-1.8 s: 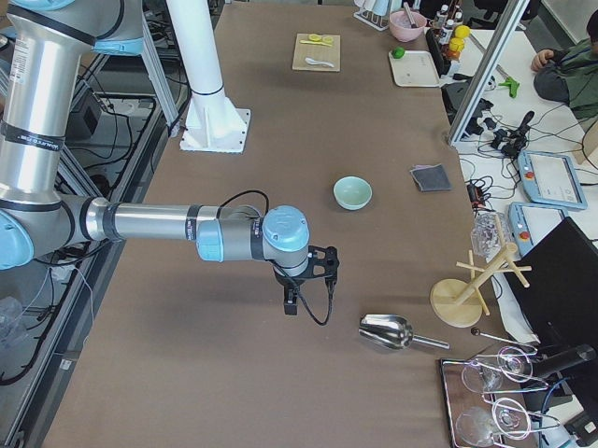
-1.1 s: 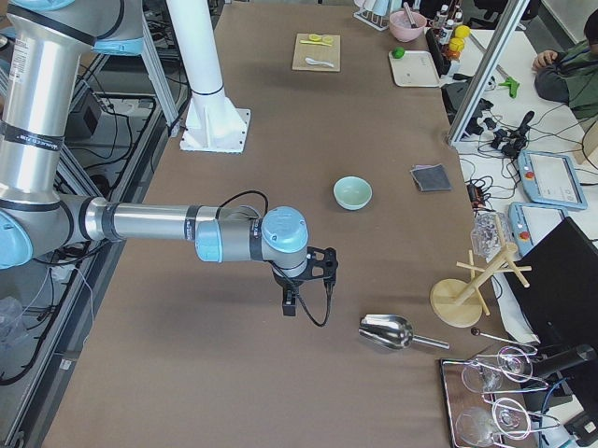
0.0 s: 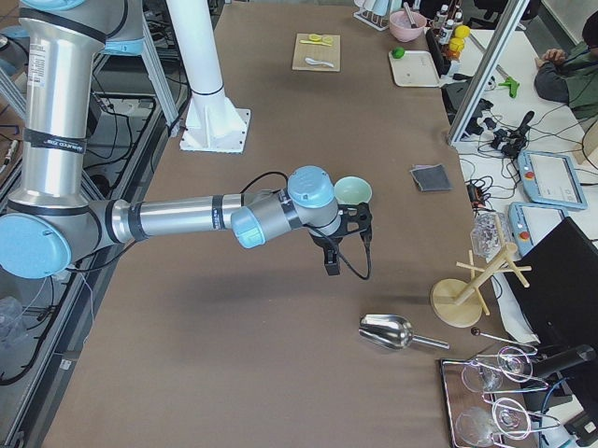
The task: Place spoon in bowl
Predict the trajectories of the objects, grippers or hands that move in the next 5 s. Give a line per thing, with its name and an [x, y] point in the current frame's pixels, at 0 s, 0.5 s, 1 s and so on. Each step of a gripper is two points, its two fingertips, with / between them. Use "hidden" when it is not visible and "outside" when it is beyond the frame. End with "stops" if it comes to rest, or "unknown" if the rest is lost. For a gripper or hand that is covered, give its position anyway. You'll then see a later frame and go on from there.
mint green bowl: [352, 193] [353, 193] [353, 193] [353, 188] [354, 178] [350, 165] [340, 146] [331, 130] stops
robot's left gripper: outside/[340, 3] outside/[341, 2] outside/[340, 3] outside/[340, 3] outside/[340, 3] outside/[340, 3] outside/[341, 3] outside/[341, 3] outside/[338, 6] [331, 16]/[329, 22] [326, 36]/[325, 43]
robot's right gripper: [334, 239]/[336, 270] [349, 209]/[345, 234] [346, 195]/[342, 208] [344, 196]/[341, 207] [343, 199]/[341, 205] [344, 170]/[343, 170] [325, 139]/[325, 140] [323, 132]/[321, 134] [342, 119]/[335, 131] [360, 160]/[359, 181] [349, 217]/[352, 246]

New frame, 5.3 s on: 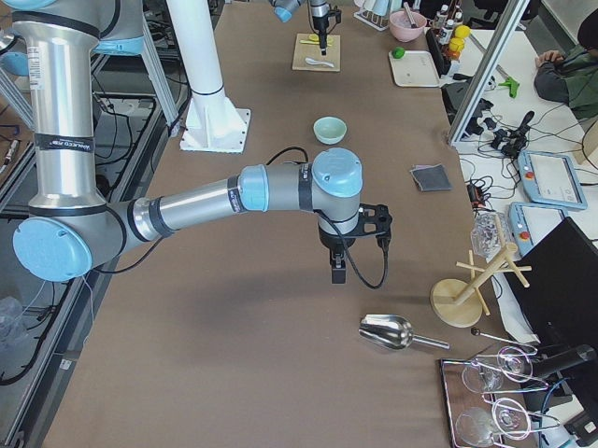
white spoon: [319, 63] [319, 63] [319, 63] [321, 65] [325, 79] [329, 99] [331, 110] [332, 122] stops
robot's left gripper: [324, 50]/[323, 58] [325, 60]/[323, 68] [324, 65]/[324, 68] [325, 66]/[325, 68] [333, 78]/[334, 79] [336, 106]/[337, 107] [334, 116]/[336, 117] [329, 87]/[332, 95] [336, 33]/[333, 43] outside/[335, 1] outside
robot's right gripper: [338, 244]/[339, 277] [333, 250]/[334, 284] [332, 251]/[332, 285] [331, 252]/[331, 286] [330, 253]/[329, 286] [328, 253]/[328, 287] [327, 254]/[326, 287] [325, 255]/[324, 289] [323, 258]/[322, 292] [320, 261]/[319, 295] [318, 263]/[316, 297]

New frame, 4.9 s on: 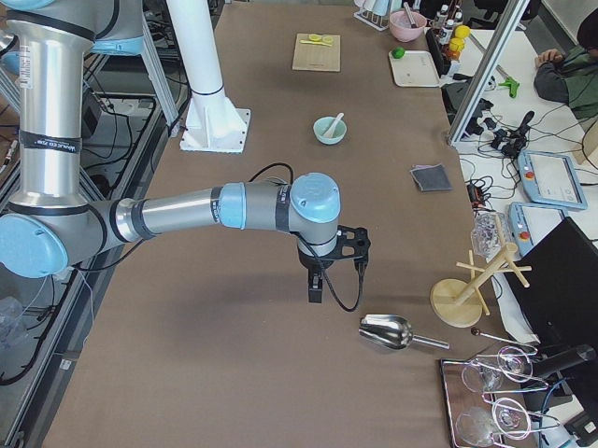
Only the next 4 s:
robot's right gripper: [318, 263]/[317, 297] [315, 265]/[314, 299] [311, 272]/[311, 306] stops

